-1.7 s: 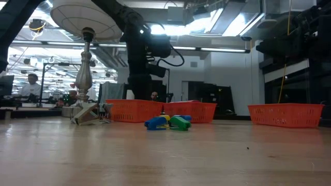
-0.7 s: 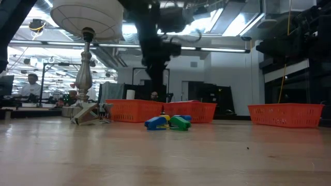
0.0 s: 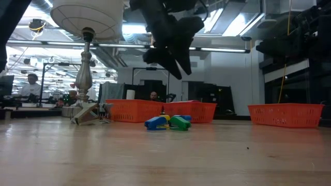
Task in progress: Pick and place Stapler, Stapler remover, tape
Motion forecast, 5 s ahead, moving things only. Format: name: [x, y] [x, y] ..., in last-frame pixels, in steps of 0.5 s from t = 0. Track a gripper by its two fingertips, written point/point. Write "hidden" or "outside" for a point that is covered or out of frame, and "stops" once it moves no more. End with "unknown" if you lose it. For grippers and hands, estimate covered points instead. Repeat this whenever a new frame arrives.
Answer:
small blue stapler: [173, 120] [173, 120] [173, 120] [173, 120] [172, 120] [171, 111] [165, 78] [155, 55] [145, 58] [142, 75] [142, 97]
robot's left gripper: [180, 78]/[187, 74] [169, 95]/[182, 92] [165, 123]/[178, 124] [167, 124]/[178, 125] [170, 125]/[173, 125] [169, 116]/[172, 116] [166, 82]/[169, 81] [154, 51]/[157, 50] [143, 61]/[145, 62] [140, 75]/[143, 75] [140, 101]/[142, 102]

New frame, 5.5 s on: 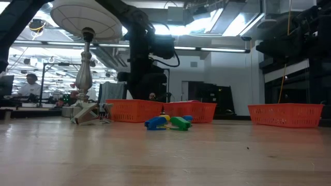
small blue stapler: [186, 120] [186, 120] [186, 120] [186, 120] [186, 120] [186, 120] [186, 120] [186, 120] [186, 120] [185, 120] [178, 104]
robot's left gripper: [138, 106]/[141, 107] [137, 106]/[141, 107] [151, 97]/[154, 97] [184, 82]/[181, 84] [196, 80]/[191, 83] [207, 71]/[202, 72] [209, 97]/[203, 100] [195, 107]/[183, 111] [193, 117]/[182, 123] [186, 122]/[183, 124] [179, 121]/[176, 122]

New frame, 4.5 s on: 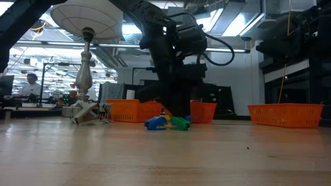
small blue stapler: [185, 120] [178, 104] [170, 87] [160, 76] [144, 77] [134, 90] hidden hidden hidden hidden hidden
robot's left gripper: [186, 122]/[183, 124] [179, 121]/[176, 122] [173, 92]/[171, 93] [161, 72]/[160, 73] [144, 78]/[144, 78] [133, 90]/[133, 90] [142, 99]/[143, 99] [140, 109]/[142, 110] [139, 109]/[143, 110] [162, 86]/[163, 87] [174, 68]/[175, 68]

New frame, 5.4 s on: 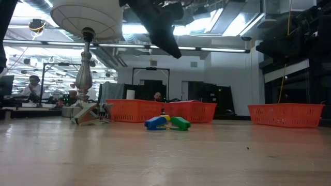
small yellow stapler: [163, 121] [163, 121] [163, 121] [163, 121] [163, 121] [164, 121] [164, 121] [166, 114] [170, 91] [167, 74] [153, 80]
robot's left gripper: [178, 58]/[179, 57] [183, 68]/[184, 67] [184, 83]/[182, 83] [178, 88]/[170, 88] [168, 110]/[156, 110] [168, 121]/[156, 122] [163, 127]/[156, 127] [162, 123]/[158, 124] [169, 96]/[166, 96] [170, 69]/[168, 69] [156, 65]/[156, 65]

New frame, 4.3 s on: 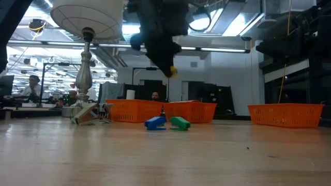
small yellow stapler: [172, 72] [158, 78] [144, 84] [133, 89] [136, 89] hidden hidden hidden hidden hidden hidden
robot's left gripper: [170, 78]/[168, 78] [161, 62]/[160, 62] [144, 79]/[144, 79] [132, 93]/[132, 93] [135, 93]/[135, 93] stops

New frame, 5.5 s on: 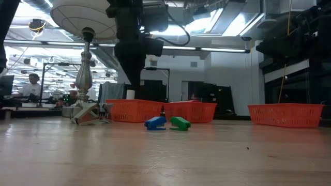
small blue stapler: [156, 123] [156, 123] [156, 123] [154, 123] [153, 123] [152, 119] [153, 101] [154, 84] [145, 86] [141, 97] hidden
robot's left gripper: [137, 91]/[136, 91] [155, 83]/[153, 83] [162, 76]/[164, 70] [153, 107]/[162, 107] [153, 127]/[161, 130] [153, 125]/[155, 126] [164, 91]/[166, 90] [160, 75]/[162, 75] [145, 89]/[147, 89] [142, 102]/[144, 102] [144, 101]/[148, 101]

